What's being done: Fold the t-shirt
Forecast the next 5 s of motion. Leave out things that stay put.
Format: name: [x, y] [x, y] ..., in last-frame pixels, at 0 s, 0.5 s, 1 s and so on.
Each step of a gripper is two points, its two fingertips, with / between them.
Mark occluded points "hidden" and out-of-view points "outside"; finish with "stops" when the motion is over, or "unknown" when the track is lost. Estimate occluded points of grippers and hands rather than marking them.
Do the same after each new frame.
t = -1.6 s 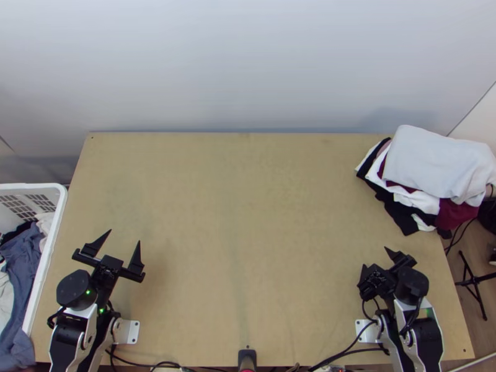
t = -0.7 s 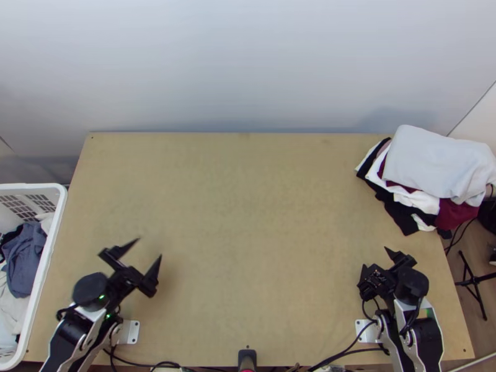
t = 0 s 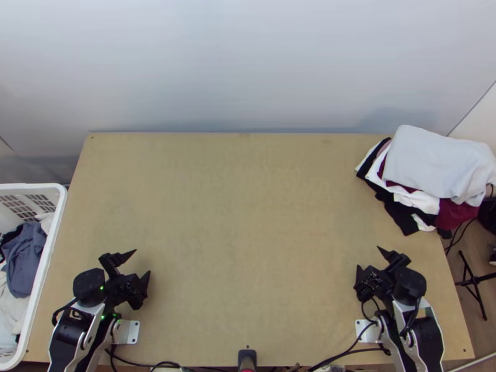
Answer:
robot's left gripper: [142, 255]/[155, 278] [152, 257]/[161, 282] [117, 225]/[145, 237] [94, 221]/[128, 226] [90, 221]/[119, 222] [66, 216]/[101, 212] [70, 210]/[104, 208] [31, 200]/[67, 193] outside/[19, 224] outside/[16, 247] [22, 262]/[36, 259]
robot's right gripper: [357, 269]/[377, 249] [344, 273]/[358, 249] [361, 245]/[388, 231] [379, 235]/[415, 230] [392, 220]/[428, 226] [405, 216]/[444, 223] [412, 208]/[457, 210] [418, 190]/[464, 192] [402, 176]/[445, 170] [373, 182]/[411, 170] [366, 185]/[402, 173]

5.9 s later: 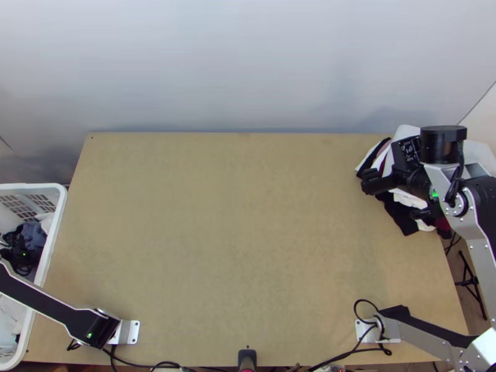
blue t-shirt: [23, 257] [21, 238] [60, 214] [168, 205] [225, 218] stops
robot's left gripper: [38, 261]/[38, 261] [7, 237]/[7, 237] [4, 158]/[4, 158] [149, 139]/[149, 139] [207, 171]/[221, 183] [165, 210]/[183, 224] [136, 222]/[158, 238] [128, 224]/[151, 240] [128, 226]/[150, 243] stops
robot's right gripper: [360, 171]/[395, 159] [361, 171]/[396, 160] [377, 180]/[414, 171] [398, 211]/[438, 209] [404, 226]/[444, 227] [371, 228]/[405, 221] [309, 250]/[328, 230] [267, 257]/[280, 240] [244, 254]/[254, 242] [242, 250]/[253, 237] [245, 246]/[250, 239]

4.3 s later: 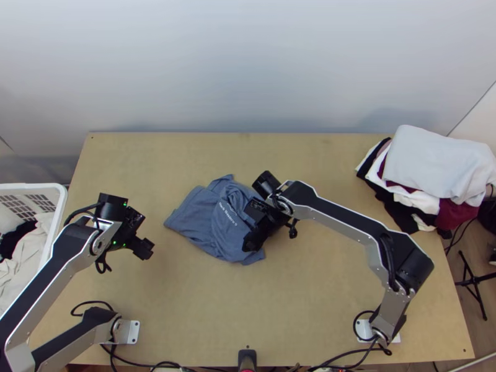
blue t-shirt: [226, 219] [226, 219] [225, 220] [229, 208] [241, 202] [243, 202] [245, 201] [245, 198] [234, 200] [225, 214] [228, 229]
robot's left gripper: [127, 229]/[149, 245] [127, 228]/[149, 244] [127, 227]/[149, 243] [146, 216]/[166, 233] [179, 212]/[195, 232] [197, 217]/[212, 239] [206, 219]/[217, 234] [198, 212]/[198, 212] [149, 169]/[149, 169] [123, 182]/[123, 182] [160, 187]/[160, 187]
robot's right gripper: [241, 253]/[250, 242] [245, 247]/[256, 234] [238, 244]/[239, 243] [260, 198]/[260, 198] [279, 175]/[279, 175] [280, 173]/[280, 173] [282, 172]/[282, 172] [290, 172]/[291, 171] [297, 185]/[297, 185] [313, 216]/[313, 216] [290, 198]/[291, 197]

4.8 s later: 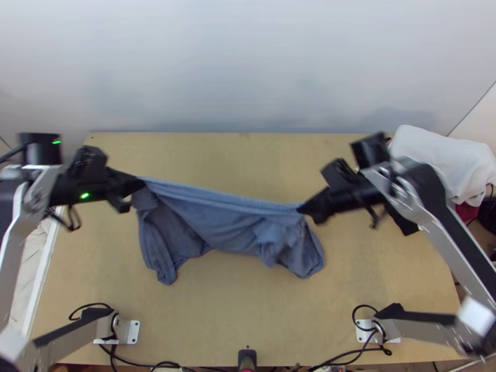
blue t-shirt: [228, 229] [228, 227] [228, 225] [227, 224] [225, 223] [225, 223] [225, 223] [224, 219] [211, 202] [212, 217] [221, 243]
robot's left gripper: [147, 184]/[147, 184] [177, 197]/[177, 197] [170, 190]/[170, 190] [153, 181]/[153, 181] [149, 184]/[149, 184] [148, 185]/[148, 185] [146, 187]/[146, 187] [143, 189]/[143, 189] [112, 179]/[112, 179] [107, 172]/[107, 172] [142, 233]/[142, 233]
robot's right gripper: [295, 212]/[295, 212] [285, 199]/[301, 195] [266, 215]/[284, 204] [259, 209]/[277, 195] [247, 209]/[261, 195] [247, 206]/[259, 193] [254, 200]/[259, 195] [254, 182]/[254, 182] [282, 159]/[282, 159] [294, 207]/[294, 207] [300, 290]/[300, 290]

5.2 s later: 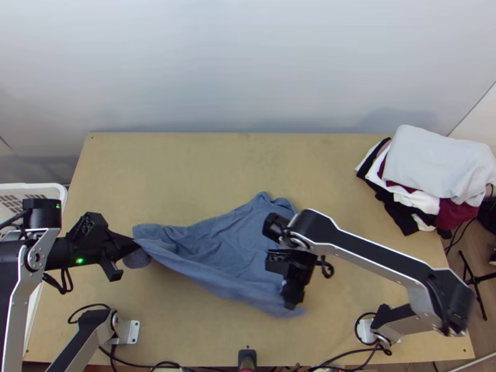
blue t-shirt: [224, 253] [224, 254] [225, 256] [224, 258] [224, 260] [224, 261] [223, 261] [223, 260] [223, 260] [221, 259] [210, 225]
robot's left gripper: [144, 245]/[144, 245] [127, 239]/[127, 239] [116, 236]/[116, 236] [125, 247]/[140, 262] [118, 215]/[136, 232] [117, 212]/[129, 222] [120, 213]/[130, 221] [129, 224]/[137, 232] [139, 231]/[146, 238] [143, 231]/[144, 233] [113, 173]/[114, 173]
robot's right gripper: [288, 310]/[289, 303] [280, 289]/[293, 277] [287, 259]/[305, 251] [288, 227]/[308, 218] [291, 224]/[310, 215] [290, 226]/[305, 219] [293, 215]/[294, 215] [293, 211]/[293, 211] [292, 210]/[292, 210] [290, 211]/[290, 211] [294, 173]/[294, 173]

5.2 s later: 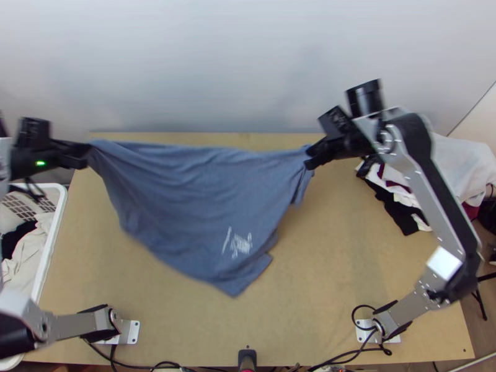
blue t-shirt: [203, 203] [202, 219] [201, 236] [200, 246] [200, 246] [200, 246] [207, 238] [214, 205] [222, 182] [234, 231] [250, 275]
robot's left gripper: [91, 148]/[92, 148] [91, 205]/[92, 206] [121, 257]/[139, 280] [133, 243]/[147, 265] [147, 258]/[154, 279] [149, 274]/[152, 284] [145, 251]/[145, 251] [90, 178]/[90, 178] outside [61, 222]/[61, 222] [122, 275]/[122, 275]
robot's right gripper: [304, 152]/[304, 152] [321, 195]/[321, 195] [319, 241]/[319, 241] [314, 246]/[314, 246] [314, 242]/[314, 242] [313, 239]/[313, 239] [313, 229]/[313, 229] [331, 168]/[331, 168] [440, 103]/[440, 103] [409, 218]/[409, 218] [351, 267]/[351, 267]

